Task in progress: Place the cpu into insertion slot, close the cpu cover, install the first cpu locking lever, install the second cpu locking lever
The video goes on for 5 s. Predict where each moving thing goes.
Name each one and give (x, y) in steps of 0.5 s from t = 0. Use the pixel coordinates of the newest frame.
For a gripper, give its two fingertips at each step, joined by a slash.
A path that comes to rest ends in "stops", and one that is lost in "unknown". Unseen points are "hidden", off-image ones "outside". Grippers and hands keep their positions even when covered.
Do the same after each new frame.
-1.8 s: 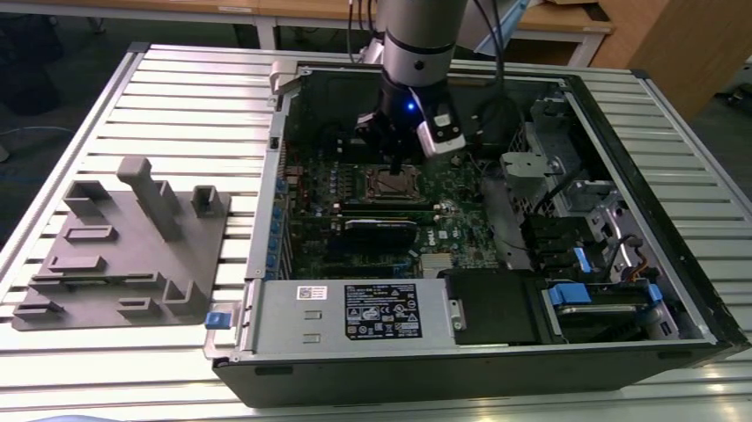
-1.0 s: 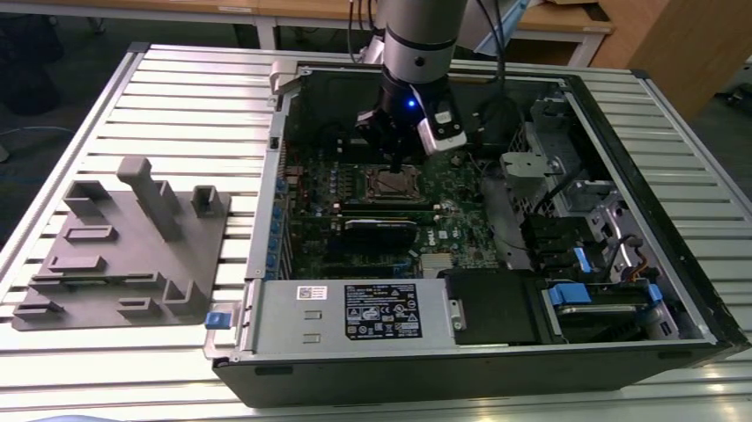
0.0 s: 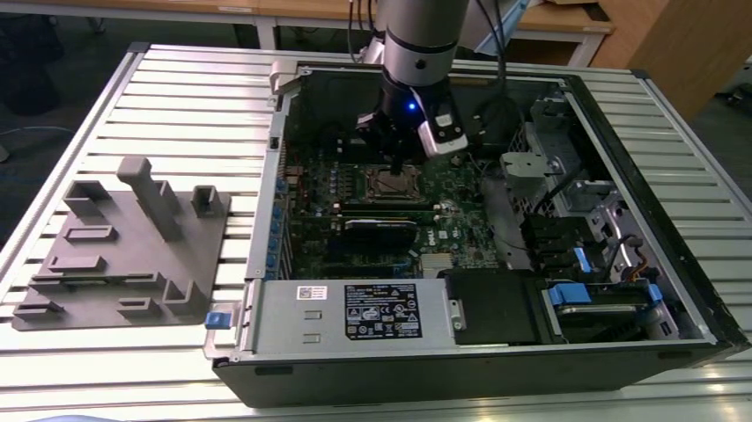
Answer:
gripper: (397, 170)/(396, 170) (397, 173)/(396, 173) (397, 177)/(397, 177) (398, 181)/(397, 181) stops

